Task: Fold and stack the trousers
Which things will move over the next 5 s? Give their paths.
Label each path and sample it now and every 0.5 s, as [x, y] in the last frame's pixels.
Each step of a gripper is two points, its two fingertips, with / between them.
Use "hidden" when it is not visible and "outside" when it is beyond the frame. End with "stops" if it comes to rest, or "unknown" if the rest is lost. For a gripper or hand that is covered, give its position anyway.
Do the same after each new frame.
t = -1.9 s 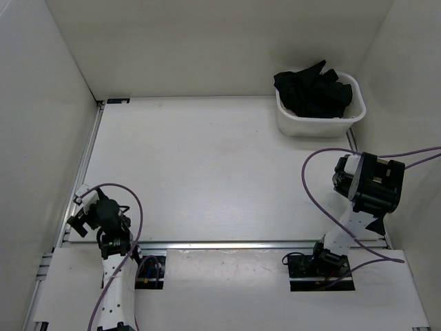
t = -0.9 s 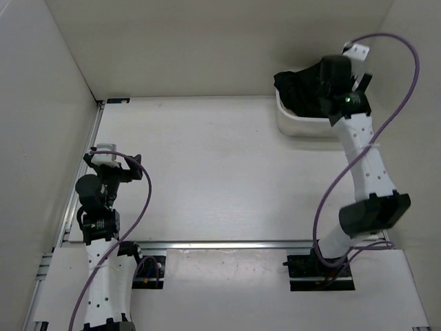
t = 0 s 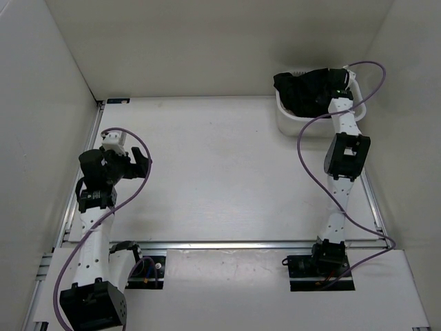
black trousers: [312, 93] [254, 29] [213, 123] [223, 148] [227, 157] [219, 161] [197, 169] [191, 170] [191, 172] [204, 183] [215, 197]
robot's left gripper: [131, 158]/[151, 160] [126, 154]/[149, 158] [105, 143]/[132, 144] [110, 143]/[136, 146] [118, 150]/[142, 154] [121, 156]/[145, 158] [104, 152]/[131, 151] [136, 191]/[157, 190] [150, 211]/[166, 210] [151, 206]/[151, 206] [124, 173]/[143, 170]
robot's right gripper: [322, 102]/[322, 102] [288, 11]/[289, 11] [209, 50]/[210, 49] [205, 126]/[229, 119] [233, 162]/[255, 157] [229, 189]/[229, 189] [156, 173]/[174, 159] [220, 127]/[241, 130] [228, 135]/[239, 137] [246, 147]/[247, 147] [265, 182]/[289, 187]

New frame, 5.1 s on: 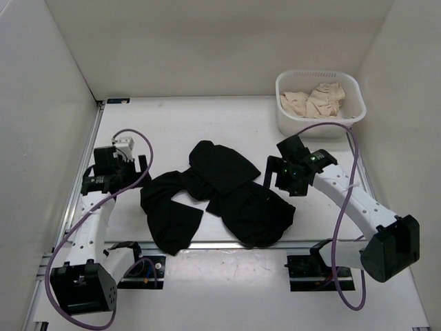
black trousers: [217, 199] [217, 199] [206, 187] [203, 162] [200, 167] [216, 168] [219, 167] [215, 162] [199, 145] [186, 127] [219, 152]
robot's left gripper: [129, 180]/[151, 179] [145, 211]/[164, 210] [146, 196]/[146, 196] [91, 138]/[91, 138] [82, 128]/[82, 128] [124, 102]/[145, 100] [183, 185]/[201, 197] [196, 203]/[201, 208] [154, 147]/[155, 147] [155, 126]/[173, 130] [127, 159]/[148, 158]
robot's right gripper: [265, 188]/[289, 194] [253, 207]/[273, 211] [242, 156]/[242, 156] [286, 136]/[286, 136] [296, 171]/[296, 171] [285, 168]/[309, 176] [277, 162]/[297, 175] [272, 177]/[285, 184] [244, 129]/[244, 129] [264, 122]/[264, 122] [294, 166]/[313, 175]

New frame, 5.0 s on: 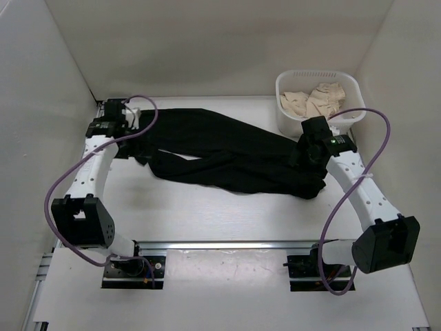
black trousers: [219, 152] [219, 152] [219, 152] [198, 153] [201, 160] [206, 153] [206, 183] stops
robot's left gripper: [130, 157]/[151, 156] [129, 166]/[147, 164] [137, 155]/[137, 155] [74, 165]/[74, 165] [77, 177]/[77, 177] [67, 162]/[67, 162] [87, 224]/[87, 224] [81, 231]/[81, 231] [65, 244]/[84, 226] [86, 222]/[98, 216] [87, 204]/[102, 199]
robot's right gripper: [294, 165]/[313, 174] [307, 187]/[324, 202] [305, 192]/[312, 199] [328, 168]/[328, 168] [331, 176]/[331, 176] [331, 174]/[331, 174] [323, 210]/[335, 232] [326, 227]/[327, 227] [339, 216]/[349, 237] [323, 208]/[326, 211] [336, 227]/[338, 230]

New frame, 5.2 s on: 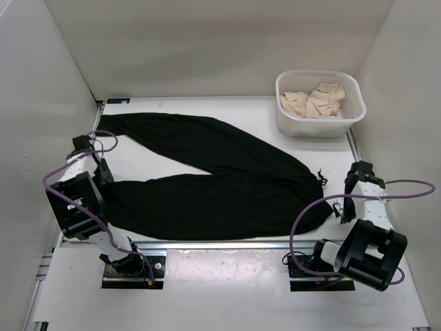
robot's left gripper: [86, 194]/[105, 187] [95, 126]/[116, 122] [130, 134]/[134, 134] [106, 173]/[126, 168] [78, 201]/[97, 191] [87, 194]/[87, 194] [86, 181]/[104, 174] [79, 202]/[98, 194] [77, 223]/[96, 212] [74, 153]/[95, 146] [100, 171]/[103, 170]
robot's right gripper: [339, 217]/[343, 223] [326, 163]/[339, 178] [302, 164]/[311, 173] [309, 177]/[316, 184] [318, 189]/[336, 205] [312, 222]/[312, 222] [339, 218]/[339, 218] [337, 207]/[348, 221] [345, 176]/[361, 195] [318, 152]/[334, 167] [309, 167]/[311, 169]

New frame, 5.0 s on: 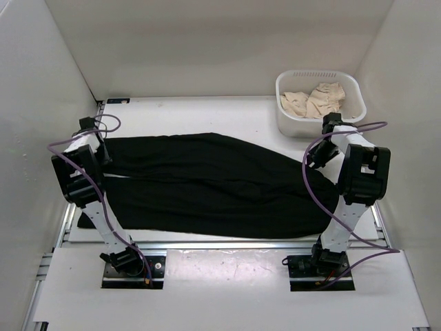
black trousers: [207, 188] [205, 190] [205, 190] [205, 190] [205, 191] [205, 191] [205, 191] [207, 193] [210, 198] stops
robot's left gripper: [100, 171]/[103, 170] [79, 172]/[94, 166] [94, 157]/[109, 152] [100, 161]/[100, 161] [91, 184]/[96, 182] [78, 143]/[97, 137] [93, 148]/[101, 145] [98, 139]/[98, 139] [95, 159]/[95, 159] [99, 176]/[99, 176] [99, 177]/[99, 177]
robot's right gripper: [309, 167]/[311, 169] [317, 165]/[317, 165] [319, 165]/[319, 165] [321, 168]/[321, 168] [311, 150]/[324, 163] [298, 166]/[309, 179] [303, 168]/[310, 175] [313, 165]/[313, 165] [310, 207]/[319, 216] [325, 162]/[337, 180] [318, 168]/[325, 184]

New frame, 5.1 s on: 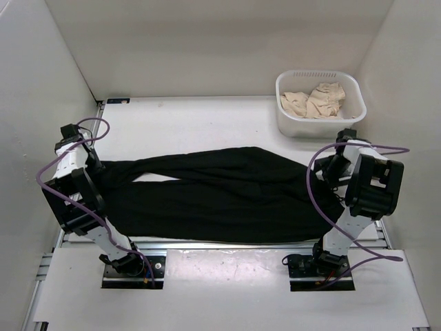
black trousers: [207, 198] [207, 199] [208, 194] [211, 204] [212, 204] [212, 203] [212, 204] [212, 202] [211, 193] [208, 187] [209, 187]
robot's left gripper: [99, 178]/[99, 178] [95, 174]/[95, 174] [69, 151]/[69, 151] [81, 198]/[81, 198] [57, 166]/[57, 166] [95, 222]/[95, 222] [114, 218]/[114, 218] [129, 232]/[129, 232] [111, 195]/[111, 195] [108, 188]/[108, 188] [107, 189]/[107, 189]
robot's right gripper: [315, 173]/[322, 190] [317, 185]/[318, 185] [355, 169]/[355, 170] [347, 200]/[347, 201] [350, 156]/[351, 157] [332, 189]/[343, 202] [249, 187]/[253, 187] [257, 196]/[260, 196] [283, 170]/[294, 177] [288, 201]/[299, 215] [294, 182]/[302, 200]

